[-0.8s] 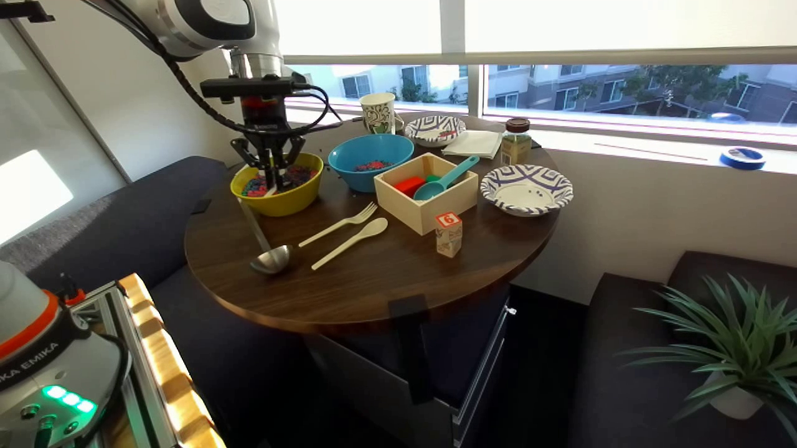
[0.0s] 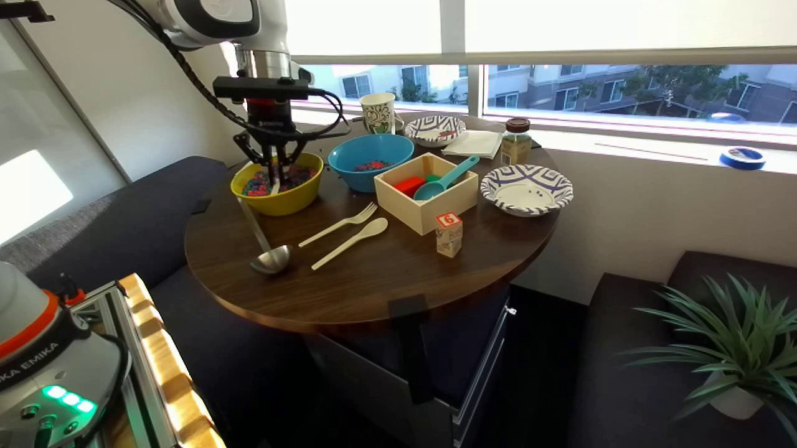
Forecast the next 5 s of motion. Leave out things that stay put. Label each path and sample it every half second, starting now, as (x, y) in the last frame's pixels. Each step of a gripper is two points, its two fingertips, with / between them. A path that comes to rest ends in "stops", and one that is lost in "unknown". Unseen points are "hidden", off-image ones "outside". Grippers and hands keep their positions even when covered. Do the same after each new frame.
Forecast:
small white plastic spoon: (275, 183) (275, 174) (275, 165) (285, 152) (304, 138) (326, 137) (349, 147) (367, 154) (366, 144) (368, 133) (365, 124)
gripper: (282, 185)/(275, 186) (281, 173)/(275, 174) (281, 166)/(274, 167) (289, 153)/(282, 154) (307, 138)/(300, 139) (334, 138)/(327, 139) (360, 153)/(353, 153) (370, 157)/(364, 159) (367, 143)/(361, 146) (374, 127)/(369, 132) (367, 118)/(363, 124)

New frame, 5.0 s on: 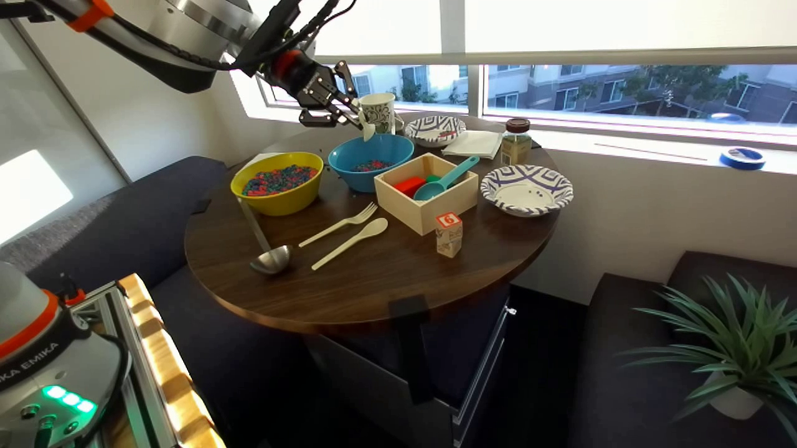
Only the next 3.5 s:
small white plastic spoon: (365, 124) (323, 138) (281, 152) (267, 167) (272, 182) (274, 193) stops
gripper: (367, 118)/(363, 124) (341, 135)/(336, 140) (280, 150)/(273, 152) (264, 168)/(257, 170) (274, 191)/(267, 192) (286, 192)/(279, 193) (292, 173)/(263, 176) (297, 102)/(256, 115)

